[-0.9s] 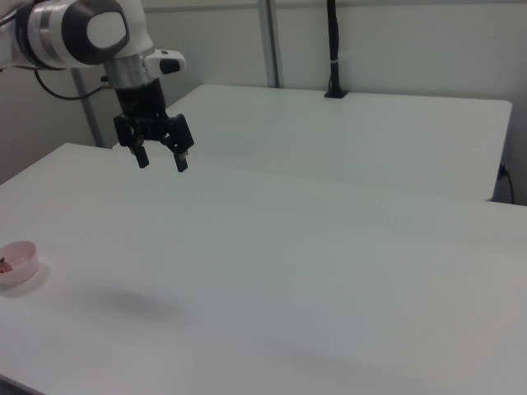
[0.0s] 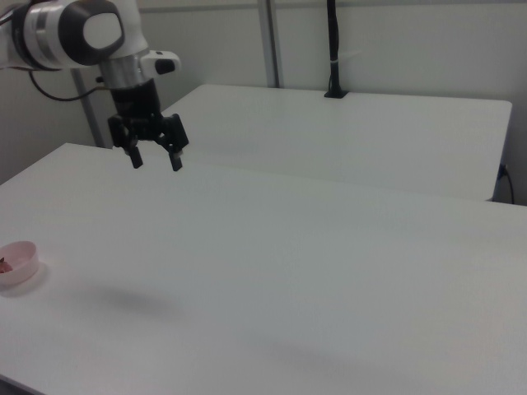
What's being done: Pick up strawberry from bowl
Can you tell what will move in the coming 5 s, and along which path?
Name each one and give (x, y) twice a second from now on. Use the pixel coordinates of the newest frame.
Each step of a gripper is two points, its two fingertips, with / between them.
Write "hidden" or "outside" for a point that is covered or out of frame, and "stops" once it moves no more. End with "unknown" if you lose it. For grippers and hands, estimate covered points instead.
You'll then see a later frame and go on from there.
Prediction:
red strawberry: (3, 267) (3, 267) (3, 267) (3, 267) (4, 267) (5, 267) (7, 267) (9, 266) (21, 256) (55, 225) (90, 194)
black robot gripper: (137, 167)/(177, 170) (75, 187)/(112, 187) (13, 207)/(48, 205) (0, 233)/(27, 230) (0, 257)/(20, 251) (0, 263)/(24, 256) (0, 269)/(29, 261) (2, 273)/(30, 264) (16, 264)/(31, 258) (49, 233)/(66, 229) (83, 202)/(100, 199)

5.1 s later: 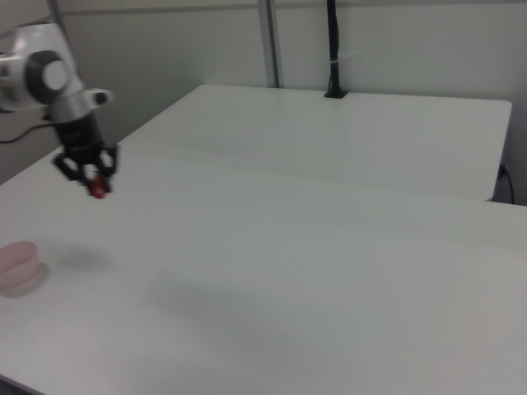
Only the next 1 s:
red strawberry: (98, 187) (146, 201) (195, 215)
black robot gripper: (91, 194)/(109, 192) (141, 208)/(157, 206) (190, 221)/(205, 220)

